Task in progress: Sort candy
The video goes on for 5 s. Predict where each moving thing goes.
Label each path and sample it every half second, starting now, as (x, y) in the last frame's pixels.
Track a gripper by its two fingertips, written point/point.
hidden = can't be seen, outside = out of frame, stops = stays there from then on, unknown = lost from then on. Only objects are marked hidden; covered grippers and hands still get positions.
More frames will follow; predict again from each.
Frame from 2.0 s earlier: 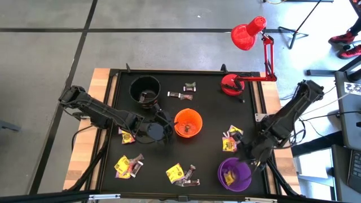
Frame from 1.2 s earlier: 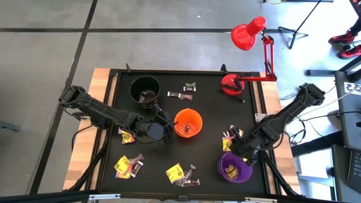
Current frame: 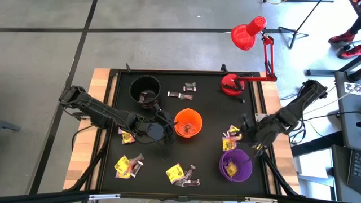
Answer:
yellow candy packet: (235, 133) (235, 133) (235, 133) (234, 133) (234, 131) (233, 129) (231, 128) (229, 126) (228, 122) (227, 120) (225, 119)
brown chocolate bar: (232, 134) (232, 134) (232, 134) (232, 134) (232, 134) (231, 132) (230, 130) (229, 127) (228, 124) (226, 123) (225, 122)
left gripper: (178, 122)/(174, 117) (176, 122)/(173, 117) (173, 121)/(170, 115) (166, 117)/(166, 111) (166, 119)/(166, 113) (167, 119)/(166, 113) stops
right gripper: (238, 140)/(247, 149) (240, 124)/(243, 135) (235, 122)/(238, 134) (230, 124)/(234, 135) (232, 127)/(234, 135) (231, 127)/(233, 133) (229, 126)/(231, 131) (227, 125)/(229, 129) (226, 123)/(228, 126) (227, 120)/(228, 129) (228, 119)/(229, 133)

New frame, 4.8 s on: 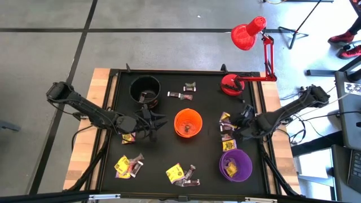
brown chocolate bar: (226, 122) (224, 120) (224, 120) (224, 120) (223, 120) (221, 120) (218, 119) (214, 118) (209, 122) (208, 126) (207, 127)
left gripper: (168, 121)/(167, 116) (168, 121)/(167, 116) (168, 121)/(167, 116) (168, 121)/(167, 116) (168, 121)/(167, 116) (168, 121)/(167, 116) (168, 121)/(166, 116) (169, 123)/(168, 117) (177, 125)/(176, 119) (193, 128)/(192, 122) (203, 130)/(203, 124)
right gripper: (228, 119)/(229, 133) (227, 118)/(228, 134) (224, 116)/(224, 130) (221, 117)/(222, 126) (221, 119)/(221, 124) (220, 119)/(220, 122) (218, 117)/(219, 120) (215, 116)/(215, 119) (209, 121)/(210, 123) (207, 126)/(208, 128) (207, 127)/(207, 130)

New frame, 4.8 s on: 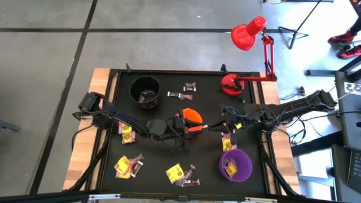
brown chocolate bar: (208, 127) (205, 127) (203, 128) (198, 125) (191, 118) (160, 92) hidden hidden (151, 96) stops
left gripper: (204, 130)/(203, 124) (203, 130)/(202, 125) (202, 129)/(202, 125) (200, 126)/(199, 123) (195, 117)/(194, 115) (160, 94)/(158, 92) (153, 89)/(149, 87) (160, 97)/(156, 92) (171, 107)/(170, 100) (182, 119)/(180, 112) (186, 124)/(184, 117)
right gripper: (208, 127)/(208, 130) (206, 127)/(206, 130) (204, 127)/(204, 130) (204, 126)/(205, 130) (208, 121)/(210, 131) (209, 120)/(211, 130) (209, 120)/(211, 130) (215, 118)/(216, 129) (225, 116)/(226, 127) (225, 114)/(225, 126) (225, 116)/(225, 124)

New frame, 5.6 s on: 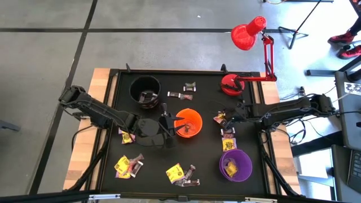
yellow candy packet: (221, 118) (219, 121) (235, 148) (237, 160) (234, 163) stops
pink wrapped candy: (227, 135) (227, 135) (227, 135) (227, 135) (227, 135) (227, 135) (227, 134) (227, 134) (220, 128) (210, 122) (195, 117)
right gripper: (222, 117)/(223, 120) (222, 119)/(222, 122) (235, 143)/(236, 145) (236, 151)/(244, 159) (232, 137)/(240, 150) (230, 129)/(233, 140) (227, 129)/(230, 139) (225, 129)/(227, 137) (219, 125)/(220, 131) (211, 121)/(212, 123) (196, 116)/(197, 118)

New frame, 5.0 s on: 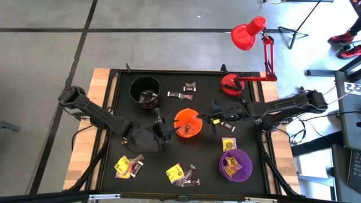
brown chocolate bar: (228, 126) (228, 126) (228, 126) (228, 126) (228, 125) (226, 123) (219, 119) (211, 115) (203, 112) (200, 116) (198, 118)
pink wrapped candy: (195, 117) (191, 120) (190, 127) (190, 127) (190, 127) (190, 127) (190, 127) (190, 127) (190, 127) hidden hidden
left gripper: (180, 127)/(178, 120) (180, 127)/(177, 120) (180, 126)/(177, 120) (180, 126)/(178, 119) (181, 126)/(179, 119) (181, 126)/(179, 119) (182, 126)/(179, 119) (191, 123)/(189, 116) (199, 120)/(197, 114) (201, 122)/(198, 115) (202, 123)/(200, 116)
right gripper: (196, 116)/(197, 118) (198, 113)/(199, 118) (212, 114)/(213, 124) (223, 118)/(224, 128) (225, 120)/(226, 128) (224, 121)/(224, 124) (217, 117)/(218, 120) (208, 111)/(209, 114) (200, 108)/(201, 110) (195, 112)/(196, 114) (193, 114)/(194, 116)

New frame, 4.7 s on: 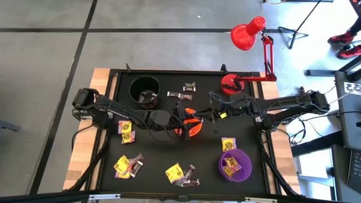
brown chocolate bar: (198, 117) (198, 118) (199, 119) (198, 120) (196, 120) (195, 120) (191, 116) (182, 107) (172, 99) (151, 85) (151, 95)
left gripper: (202, 122)/(199, 115) (203, 123)/(201, 116) (203, 124)/(201, 118) (202, 124)/(200, 117) (201, 123)/(199, 117) (199, 121)/(198, 118) (193, 117)/(192, 115) (182, 109)/(181, 106) (171, 100)/(170, 98) (152, 86)/(149, 83) (154, 90)/(149, 85)
right gripper: (193, 113)/(194, 116) (193, 115)/(194, 117) (194, 116)/(194, 119) (194, 118)/(195, 120) (194, 118)/(195, 121) (194, 118)/(195, 121) (197, 117)/(197, 122) (202, 114)/(203, 123) (206, 112)/(209, 123) stops

